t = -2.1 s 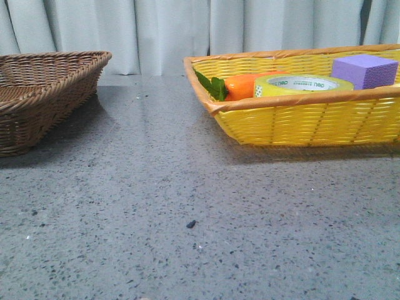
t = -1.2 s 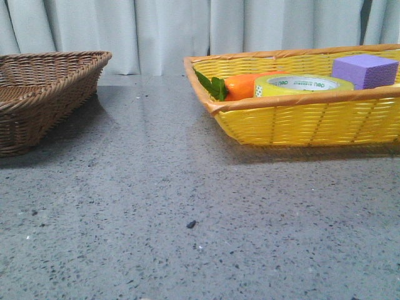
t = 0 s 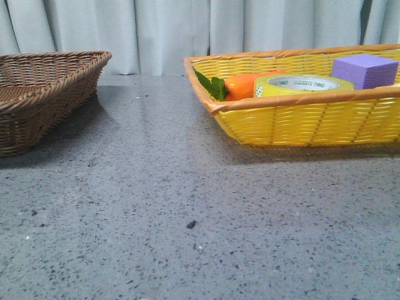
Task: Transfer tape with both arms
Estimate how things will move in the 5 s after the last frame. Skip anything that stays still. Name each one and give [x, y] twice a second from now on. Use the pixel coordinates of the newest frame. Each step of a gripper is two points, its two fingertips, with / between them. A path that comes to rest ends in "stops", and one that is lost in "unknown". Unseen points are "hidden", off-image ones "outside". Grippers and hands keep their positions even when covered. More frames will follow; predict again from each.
yellow tape roll: [304, 104] [304, 104] [304, 104] [304, 104] [304, 104] [304, 104] [304, 104] [304, 104] [303, 102] [304, 82] [215, 16]
right gripper: outside outside outside outside outside outside [249, 48]/[296, 48] [244, 88]/[288, 88] [257, 109]/[276, 108] [258, 93]/[271, 92] outside

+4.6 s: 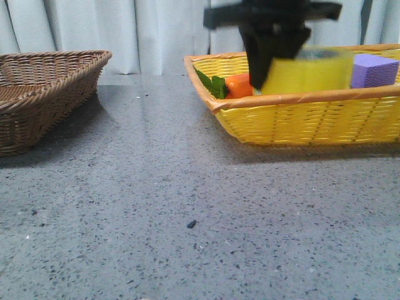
yellow tape roll: [304, 77] [193, 1] [132, 40] [124, 94] [111, 132] [111, 132] [111, 132] [111, 132] [111, 132] [114, 131] [124, 103]
left gripper: outside outside outside outside outside outside outside [119, 98]/[161, 105] [120, 131]/[161, 139] [139, 137]/[159, 141] [153, 104]/[168, 108]
right gripper: [257, 88]/[271, 88] outside [71, 44]/[89, 43] [69, 97]/[94, 93] [66, 113]/[103, 107] outside outside outside outside outside outside

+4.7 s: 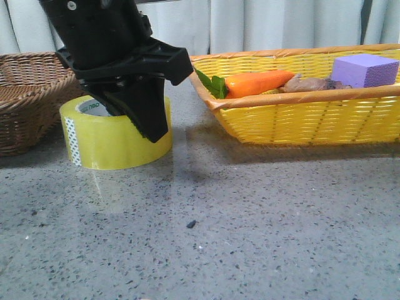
yellow tape roll: [116, 130] [130, 85] [40, 14] [10, 42] [0, 83] [1, 98] stops
left gripper: [145, 135]/[159, 139] [159, 84]/[174, 88] outside outside [9, 75]/[30, 79] [6, 82]/[39, 85] outside outside outside outside outside

